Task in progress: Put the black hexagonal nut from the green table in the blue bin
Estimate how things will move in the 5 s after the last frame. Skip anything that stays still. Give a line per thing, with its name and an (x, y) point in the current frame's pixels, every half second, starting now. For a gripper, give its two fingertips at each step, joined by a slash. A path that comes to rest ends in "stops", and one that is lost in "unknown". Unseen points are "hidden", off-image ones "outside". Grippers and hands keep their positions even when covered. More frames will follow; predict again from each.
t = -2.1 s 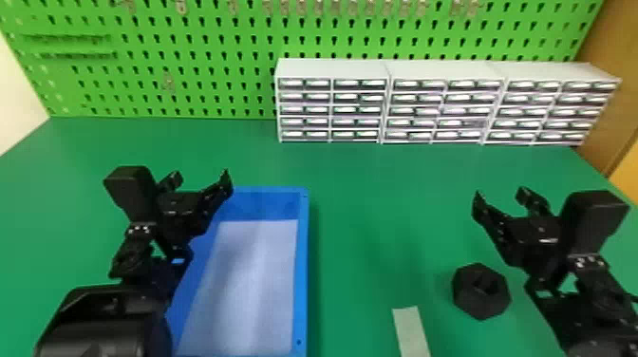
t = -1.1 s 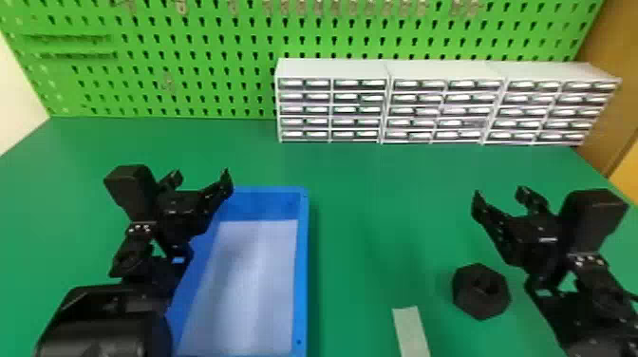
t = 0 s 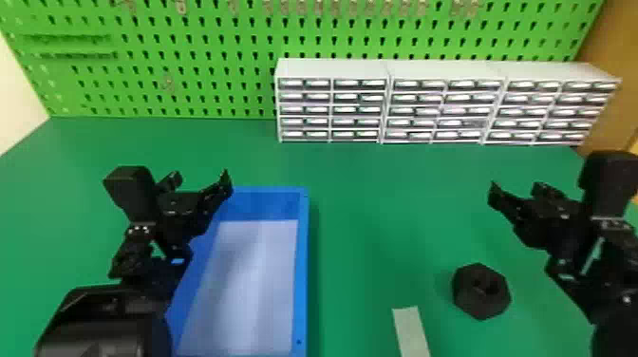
black hexagonal nut: (481, 291) (481, 291) (481, 291) (481, 291) (481, 291) (481, 291) (480, 292) (478, 293) (476, 293) (469, 282) (464, 250)
robot's right gripper: (494, 185)/(532, 186) (505, 199)/(542, 204) (510, 233)/(547, 239) (517, 250)/(555, 256) (498, 271)/(533, 277) (485, 282)/(519, 288) (483, 287)/(517, 292) (487, 294)/(519, 300) (486, 297)/(499, 300) (477, 286)/(490, 288) (472, 252)/(485, 254)

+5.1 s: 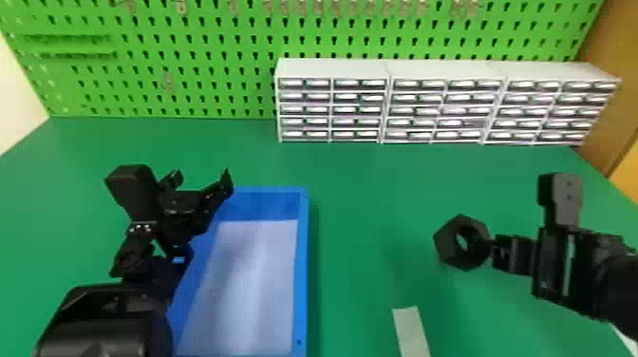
black hexagonal nut: (463, 242) (452, 202) (441, 165) (410, 157) (369, 164) (329, 172) (297, 186) (272, 210) (261, 236) (257, 259) (257, 244)
robot's right gripper: (469, 242)/(481, 244) (459, 197)/(471, 197) (448, 162)/(460, 162) (416, 154)/(428, 154) (371, 156)/(382, 155) (334, 167)/(344, 165) (301, 180)/(311, 177) (274, 207)/(283, 203) (258, 231)/(267, 227) (256, 238)/(268, 231) (266, 234)/(295, 220)

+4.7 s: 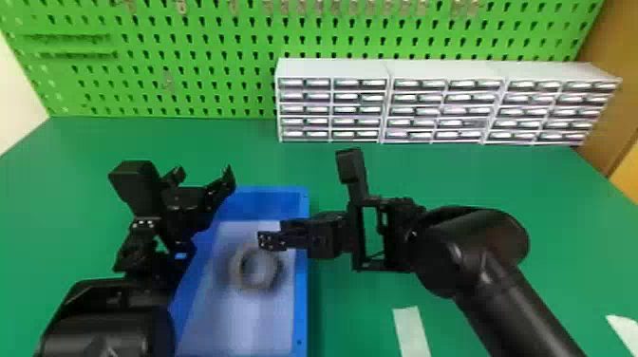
black hexagonal nut: (255, 268) (258, 228) stops
robot's right gripper: (257, 238)/(277, 228) (280, 219)/(309, 208) (342, 173)/(371, 167) (386, 155)/(420, 149) (446, 146)/(490, 142) (491, 149)/(546, 149) (504, 172)/(566, 172) (506, 186)/(571, 184) (499, 186)/(563, 184) (492, 185)/(555, 183) (488, 185)/(550, 183)

